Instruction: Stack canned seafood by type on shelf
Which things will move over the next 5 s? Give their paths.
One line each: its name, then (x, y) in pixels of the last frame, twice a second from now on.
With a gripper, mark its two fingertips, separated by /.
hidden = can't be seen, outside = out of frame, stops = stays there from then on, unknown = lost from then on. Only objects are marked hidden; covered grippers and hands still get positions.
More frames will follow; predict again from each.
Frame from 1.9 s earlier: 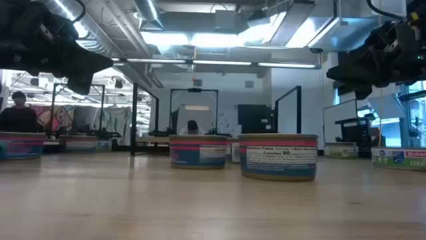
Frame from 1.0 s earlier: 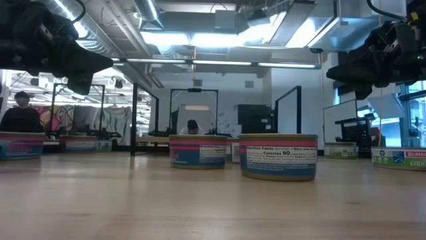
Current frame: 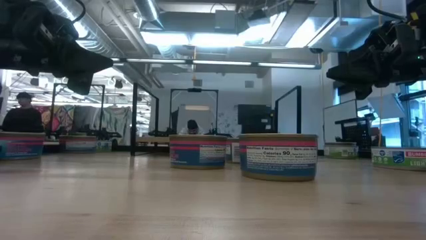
robot's left gripper: (112, 62)/(111, 62) (112, 62)/(111, 62) (112, 62)/(112, 62) (113, 49)/(112, 48) (123, 34)/(123, 34) (174, 32)/(173, 32) (202, 46)/(202, 43) (206, 77)/(203, 65) (197, 124)/(195, 119) (194, 137)/(192, 134) (184, 148)/(182, 144)
robot's right gripper: (328, 75)/(327, 77) (328, 75)/(327, 77) (328, 75)/(327, 77) (326, 74)/(326, 76) (326, 76)/(325, 78) (326, 76)/(325, 78) (327, 73)/(326, 75) (322, 69)/(321, 71) (301, 56)/(299, 58) (259, 72)/(257, 74) (221, 101)/(214, 103)

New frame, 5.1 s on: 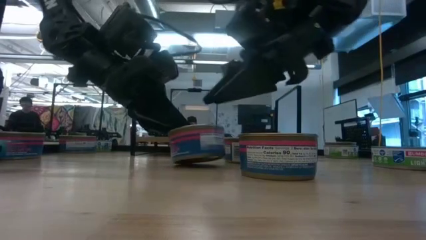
blue and pink seafood can: (197, 144) (197, 143) (198, 143) (198, 143) (197, 143) (197, 143) (197, 139) (198, 123) (212, 92) (234, 97) (245, 113)
blue and pink seafood can: (278, 157) (278, 157) (274, 158) stops
robot's left gripper: (184, 148)/(182, 142) (185, 146)/(184, 139) (185, 146)/(186, 139) (185, 146)/(186, 139) (185, 146)/(186, 139) (186, 145)/(186, 137) (186, 144)/(186, 136) (180, 127)/(179, 117) (151, 117)/(150, 108) (144, 123)/(144, 115) (146, 120)/(146, 112)
robot's right gripper: (213, 101)/(203, 101) (218, 125)/(198, 108) (216, 150)/(198, 125) (224, 156)/(201, 131) (223, 165)/(200, 138) (217, 165)/(195, 136) (200, 161)/(188, 137) (195, 147)/(188, 129) (205, 79)/(203, 67) (231, 104)/(232, 96) (240, 123)/(242, 115)

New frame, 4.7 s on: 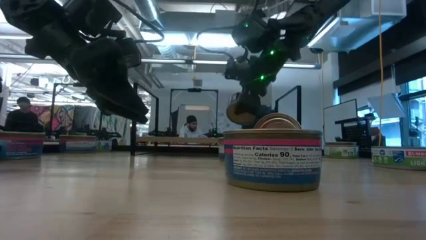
blue and pink seafood can: (242, 110) (247, 116) (252, 121) (257, 126) (258, 125) (259, 125) (260, 124) (260, 126) (261, 130) stops
robot's right gripper: (236, 113)/(238, 105) (240, 125)/(243, 117) (243, 127)/(245, 120) (252, 131)/(255, 123) (252, 134)/(254, 125) (255, 137)/(257, 126) (261, 136)/(260, 126) (260, 133)/(260, 122) (259, 133)/(257, 123) (256, 132)/(256, 121) (253, 123)/(253, 111)

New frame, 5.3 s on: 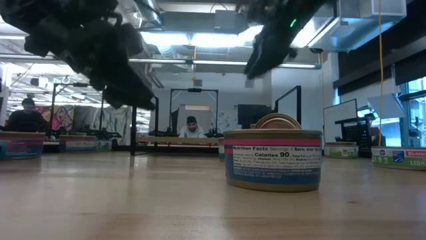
blue and pink seafood can: (273, 160) (273, 160) (273, 160) (273, 159) (273, 143) (274, 141) (274, 141) (266, 126) (247, 61) (237, 49) (254, 91)
robot's left gripper: (155, 106)/(152, 95) (218, 94)/(218, 81) (259, 124)/(266, 113) (256, 142)/(266, 132) (250, 150)/(262, 137) (252, 148)/(264, 135) (254, 145)/(267, 132) (244, 125)/(252, 108) (171, 81)/(163, 69) (148, 100)/(142, 90) (153, 104)/(148, 98)
robot's right gripper: (249, 77)/(245, 72) (323, 70)/(297, 72) (420, 20)/(350, 46) outside/(342, 60) (357, 115)/(297, 94) (325, 170)/(277, 122) (292, 175)/(261, 129) (286, 156)/(266, 126) (262, 50)/(255, 33) (237, 56)/(237, 45) (250, 95)/(252, 87)

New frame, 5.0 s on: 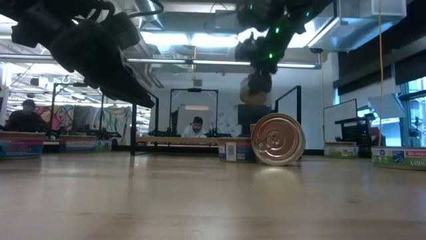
blue and pink seafood can: (254, 91) (263, 112) (266, 116) stops
blue and pink seafood can: (238, 150) (238, 150) (238, 150) (238, 150) (238, 150) (237, 150) (236, 150) (235, 151) (225, 151) (196, 155) (194, 155)
seafood can with copper pull-tab lid: (278, 139) (278, 139) (278, 139) (278, 139) (278, 139) (278, 139) (279, 139) (280, 139) (290, 139) (294, 139) (290, 139)
robot's left gripper: (153, 104)/(148, 98) (154, 103)/(147, 99) (154, 103)/(146, 100) (153, 103)/(146, 101) (151, 106)/(144, 104) (157, 103)/(151, 99) (218, 105)/(224, 104) (232, 135)/(240, 137) (218, 138)/(223, 138) (212, 102)/(213, 94) (195, 107)/(183, 98)
robot's right gripper: (250, 95)/(252, 87) (259, 116)/(260, 107) (261, 120)/(262, 111) (260, 125)/(261, 111) (257, 115)/(258, 105) (267, 104)/(262, 101) (280, 81)/(274, 77) (294, 94)/(285, 90) (294, 94)/(284, 90) (285, 82)/(274, 84) (268, 60)/(246, 74)

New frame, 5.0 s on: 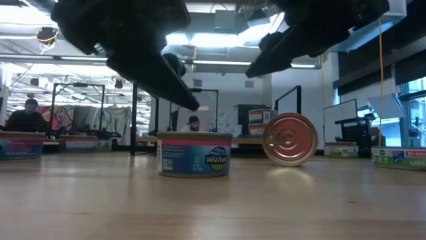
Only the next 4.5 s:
blue and pink seafood can: (194, 155) (199, 151) (204, 148) (208, 145) (208, 145) (209, 145) (206, 143) (210, 110) (235, 94) (259, 106)
seafood can with copper pull-tab lid: (290, 139) (282, 139) (274, 139) (266, 139) (264, 139) stops
robot's left gripper: (195, 107)/(183, 98) (192, 135)/(180, 134) (195, 142)/(190, 138) (197, 143)/(194, 137) (197, 142)/(195, 137) (197, 143)/(195, 137) (197, 136)/(195, 129) (184, 100)/(181, 91) (161, 114)/(157, 108) (158, 120)/(156, 115)
robot's right gripper: (268, 60)/(246, 74) (267, 86)/(237, 93) (252, 145)/(228, 116) (244, 163)/(224, 125) (232, 173)/(212, 132) (224, 170)/(206, 136) (221, 160)/(209, 135) (222, 123)/(214, 103) (243, 92)/(240, 77) (267, 119)/(265, 108)

